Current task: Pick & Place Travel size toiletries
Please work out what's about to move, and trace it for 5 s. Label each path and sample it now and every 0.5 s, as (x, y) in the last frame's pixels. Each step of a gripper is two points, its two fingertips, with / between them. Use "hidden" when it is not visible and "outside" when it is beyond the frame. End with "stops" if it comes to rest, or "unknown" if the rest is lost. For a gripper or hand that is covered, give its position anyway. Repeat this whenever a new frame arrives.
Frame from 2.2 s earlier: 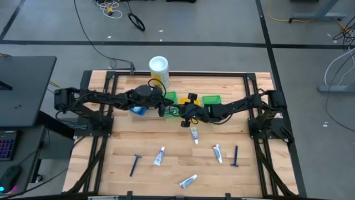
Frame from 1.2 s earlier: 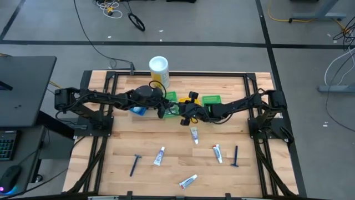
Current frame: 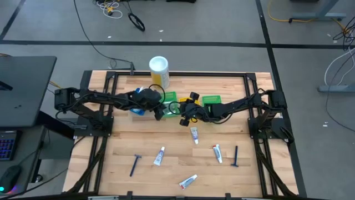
white toothpaste tube: (195, 135) (195, 135) (195, 135) (195, 135) hidden hidden hidden (192, 128) (190, 109) (189, 104) (190, 106)
robot's left gripper: (165, 107)/(166, 107) (168, 107)/(169, 108) (168, 105)/(170, 108) (161, 91)/(163, 95) stops
robot's right gripper: (178, 108)/(180, 102) (178, 109)/(180, 104) (179, 113)/(182, 106) (194, 136)/(199, 130) (194, 138)/(199, 133) (194, 136)/(199, 132) (196, 136)/(198, 134) (192, 135)/(194, 132) (191, 110)/(191, 107) (190, 105)/(191, 102) (190, 105)/(191, 98)

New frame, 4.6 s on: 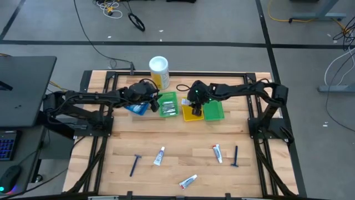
white toothpaste tube: (217, 153) (217, 153) (217, 153) (217, 153) (218, 153) (219, 153) (209, 146) (192, 122) (189, 109) (190, 111) (191, 113)
robot's left gripper: (160, 91)/(162, 95) (160, 91)/(162, 95) (160, 91)/(162, 95) (160, 91)/(162, 95) (160, 89)/(163, 93) (160, 90)/(163, 93) (160, 90)/(163, 93) (160, 89)/(163, 93) (160, 89)/(163, 93) (160, 90)/(163, 94) (166, 111)/(168, 116)
robot's right gripper: (190, 106)/(190, 102) (190, 108)/(191, 101) (205, 138)/(208, 131) (218, 154)/(224, 149) (215, 155)/(221, 151) (218, 152)/(221, 150) (210, 148)/(212, 146) (185, 121)/(186, 117) (191, 108)/(192, 104) (189, 110)/(191, 103) (180, 112)/(182, 105)

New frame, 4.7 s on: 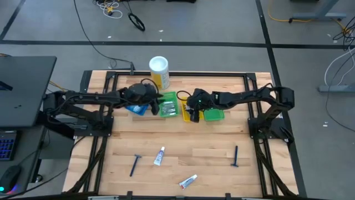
white toothpaste tube: (159, 157) (159, 157) (159, 157) (159, 157) (159, 157) (159, 157) (156, 155) (154, 154) (154, 154) (155, 154) (161, 148)
robot's left gripper: (163, 97)/(165, 101) (166, 121)/(167, 126) (161, 135)/(163, 139) (161, 145)/(163, 149) (161, 146)/(163, 150) (159, 146)/(163, 152) (160, 147)/(164, 153) (158, 150)/(160, 155) (159, 148)/(161, 153) (160, 147)/(162, 150) (165, 145)/(167, 148)
robot's right gripper: (186, 110)/(187, 104) (179, 112)/(180, 105) (175, 107)/(176, 100) (175, 107)/(176, 100) (176, 111)/(177, 104) (178, 115)/(179, 108) (178, 115)/(178, 108) (178, 115)/(179, 108) (178, 116)/(178, 108) (178, 116)/(178, 108) (185, 120)/(185, 112)

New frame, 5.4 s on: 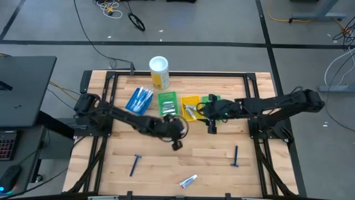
white toothpaste tube: (179, 132) hidden (187, 106) (188, 103) (189, 101) (189, 101) (190, 103) (190, 102) (190, 102) (189, 101) (194, 104)
robot's left gripper: (183, 130)/(184, 133) (194, 99)/(195, 103) (192, 102)/(193, 105) (191, 102)/(192, 105) (193, 98)/(194, 102) (194, 99)/(194, 103) (194, 100)/(194, 104) (194, 100)/(194, 104) (194, 99)/(194, 103) (192, 97)/(193, 101) (190, 96)/(191, 102)
robot's right gripper: (197, 119)/(198, 111) (202, 115)/(203, 108) (202, 113)/(203, 106) (198, 113)/(199, 106) (193, 110)/(194, 104) (191, 109)/(191, 102) (189, 108)/(188, 100) (189, 108)/(188, 103) stops

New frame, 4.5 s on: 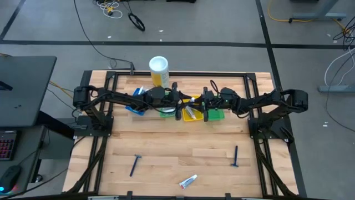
white toothpaste tube: (189, 101) (194, 104) (195, 106) (193, 106) stops
white toothpaste tube: (188, 181) (188, 181) (188, 181) (188, 181) (188, 181) (188, 181) (188, 181) (188, 181) (188, 180) (187, 177) (187, 155)
robot's left gripper: (192, 97)/(193, 101) (190, 96)/(191, 102) (187, 96)/(189, 103) (187, 97)/(189, 104) (173, 92)/(176, 99) (173, 104)/(175, 112) (174, 118)/(175, 126) (172, 119)/(174, 127) (172, 119)/(174, 127) (172, 119)/(174, 128) (159, 115)/(161, 123)
robot's right gripper: (188, 106)/(188, 102) (190, 106)/(191, 103) (194, 108)/(195, 105) (192, 108)/(195, 102) (190, 140)/(189, 132) (194, 169)/(191, 161) (193, 181)/(190, 173) (192, 183)/(189, 175) (193, 180)/(191, 175) (192, 180)/(190, 175) (190, 161)/(189, 157)

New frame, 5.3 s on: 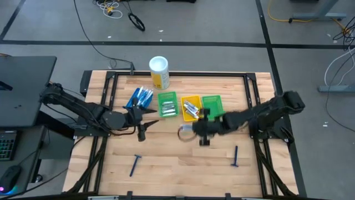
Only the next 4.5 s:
white toothpaste tube: (189, 128) (191, 110) (194, 116) stops
blue disposable razor: (236, 157) (236, 157) (236, 157) (236, 157) (236, 157) (236, 157) (235, 157) (234, 156) (219, 146) hidden
robot's left gripper: (157, 111)/(159, 120) (153, 99)/(157, 106) (150, 90)/(155, 97) (151, 89)/(155, 96) (150, 88)/(154, 95) (157, 91)/(160, 99) (161, 91)/(164, 98) stops
robot's right gripper: (195, 129)/(195, 125) (198, 110)/(198, 106) (195, 115)/(195, 109) (205, 123)/(207, 116) (227, 146)/(234, 144) (231, 158)/(238, 158) (230, 157)/(236, 157) (231, 156)/(233, 156) (219, 147)/(220, 147) (208, 118)/(209, 117)

